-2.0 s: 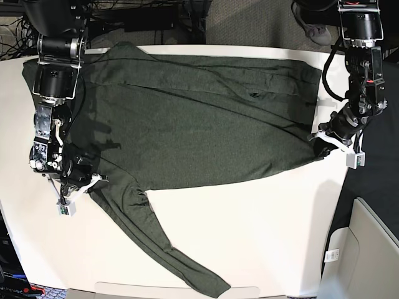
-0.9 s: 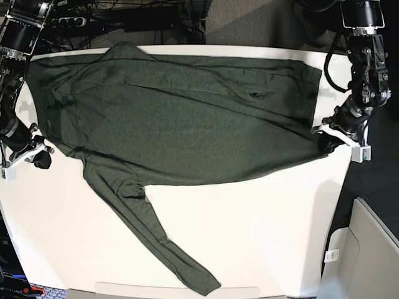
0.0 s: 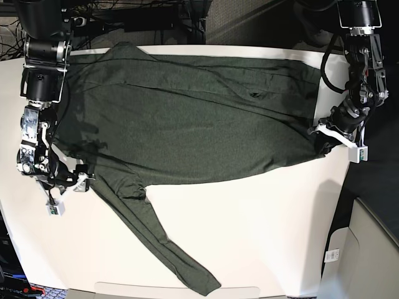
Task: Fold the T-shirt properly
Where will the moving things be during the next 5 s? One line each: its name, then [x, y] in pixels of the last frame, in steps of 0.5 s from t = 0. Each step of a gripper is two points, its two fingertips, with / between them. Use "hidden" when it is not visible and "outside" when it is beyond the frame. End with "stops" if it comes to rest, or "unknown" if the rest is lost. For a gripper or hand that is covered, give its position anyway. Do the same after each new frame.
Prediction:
dark green long-sleeved T-shirt: [168, 125] [168, 125] [168, 125] [170, 124] [166, 118] [163, 114] [163, 113] [163, 111] stops
robot's left gripper: [318, 150]/[318, 151] [319, 150]/[318, 151] [319, 152]/[318, 152] [319, 152]/[318, 152] [319, 151]/[318, 151] [324, 149]/[323, 149] [328, 145]/[327, 145] [321, 136]/[321, 136] [313, 131]/[311, 132] [314, 132]/[312, 133] [314, 135]/[312, 135]
robot's right gripper: [90, 183]/[72, 182] [111, 174]/[93, 176] [107, 176]/[101, 177] [110, 176]/[109, 177] [102, 165]/[101, 166] [80, 155]/[78, 155] [62, 153]/[61, 153] [64, 146]/[62, 146] [61, 140]/[60, 140] [62, 135]/[58, 135] [61, 145]/[57, 144]

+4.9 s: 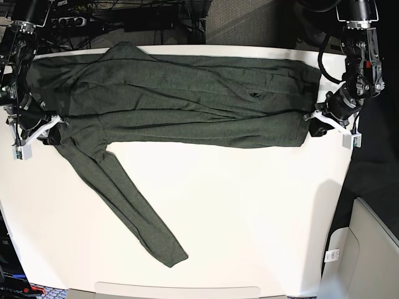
robot's left gripper: [314, 132]/[312, 133] [316, 141]/[311, 142] [316, 141]/[311, 142] [316, 141]/[311, 142] [316, 141]/[310, 142] [316, 141]/[310, 142] [317, 142]/[311, 143] [317, 142]/[311, 143] [316, 142]/[311, 143] [309, 140]/[303, 141] [309, 140]/[304, 141]
robot's right gripper: [61, 139]/[57, 139] [80, 174]/[76, 174] [92, 197]/[72, 197] [99, 181]/[80, 180] [105, 183]/[92, 183] [109, 183]/[108, 183] [96, 167]/[95, 167] [81, 141]/[80, 141] [71, 115]/[70, 116] [87, 112]/[87, 113] [123, 99]/[122, 100]

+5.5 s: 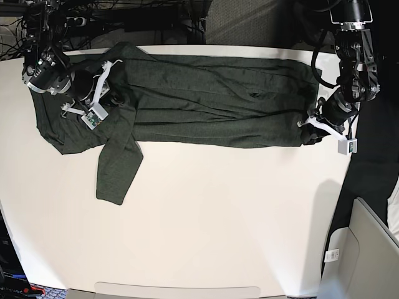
robot's left gripper: [309, 140]/[304, 141] [309, 137]/[304, 138] [309, 137]/[304, 138] [309, 137]/[304, 138] [309, 137]/[304, 138] [309, 137]/[304, 138] [321, 134]/[315, 135] [325, 136]/[320, 137] stops
robot's right gripper: [121, 96]/[118, 98] [117, 127]/[104, 136] [114, 164]/[100, 168] [108, 184]/[95, 183] [103, 186]/[90, 182] [120, 188]/[109, 184] [136, 180]/[135, 180] [158, 175]/[157, 175] [231, 153]/[231, 153] [261, 129]/[260, 129] [268, 123]/[259, 127]

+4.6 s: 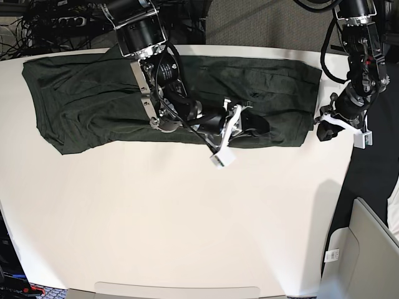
dark green long-sleeved T-shirt: [166, 100] [166, 100] [166, 100] [166, 100] [166, 100] [166, 100] [166, 100] [166, 100] [165, 100] [163, 100] [158, 100]
robot's left gripper: [325, 136]/[320, 138] [324, 132]/[319, 134] [329, 123]/[320, 125] [329, 113]/[317, 115] [330, 114]/[318, 116] [325, 108]/[314, 108] [313, 107]/[302, 107] [303, 104]/[292, 103] [289, 106]/[282, 105] [289, 120]/[286, 119] [276, 118]/[273, 117]
robot's right gripper: [267, 124]/[266, 125] [267, 124]/[257, 128] [238, 120]/[228, 125] [209, 120]/[199, 125] [184, 117]/[174, 122] [178, 114]/[168, 119] [178, 113]/[168, 118] [178, 113]/[168, 119] [173, 108]/[163, 114] [152, 104]/[147, 107] [137, 100]/[137, 100]

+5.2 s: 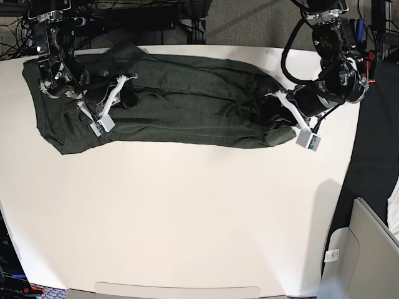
dark green long-sleeved T-shirt: [156, 100] [149, 100] [147, 100] [147, 100] [147, 100] [147, 100] [146, 100] [143, 100] [137, 100] [130, 99] [124, 98]
robot's left gripper: [267, 121]/[263, 120] [220, 121]/[216, 119] [246, 122]/[243, 121] [255, 111]/[244, 109] [256, 109]/[246, 110] [247, 124]/[236, 126] [236, 125]/[225, 126] [233, 128]/[232, 129] [202, 118]/[201, 118] [169, 116]/[168, 116] [151, 109]/[150, 109]

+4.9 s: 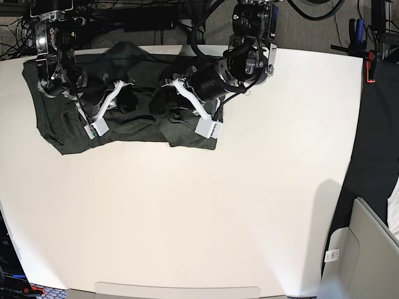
dark green long-sleeved T-shirt: [125, 98] [119, 97] [118, 98] [117, 98] [117, 98] [117, 98] [117, 98] [117, 98] [113, 98] [154, 109] [156, 110]
robot's left gripper: [153, 110]/[152, 110] [127, 99]/[126, 99] [120, 110]/[119, 110] [125, 112]/[123, 111] [150, 128]/[142, 124] [223, 113]/[210, 109] [217, 102]/[203, 98] [198, 98]/[186, 94] [186, 104]/[177, 102] [231, 128]/[229, 128] [235, 125]/[234, 125]
robot's right gripper: [135, 103]/[135, 103] [135, 103]/[134, 103] [129, 102]/[129, 103] [128, 103]/[128, 104] [126, 105]/[126, 105] [125, 106]/[124, 106] [125, 105]/[124, 106] [125, 105]/[124, 106] [126, 107]/[125, 107] [120, 108]/[120, 108] [99, 103]/[86, 106]

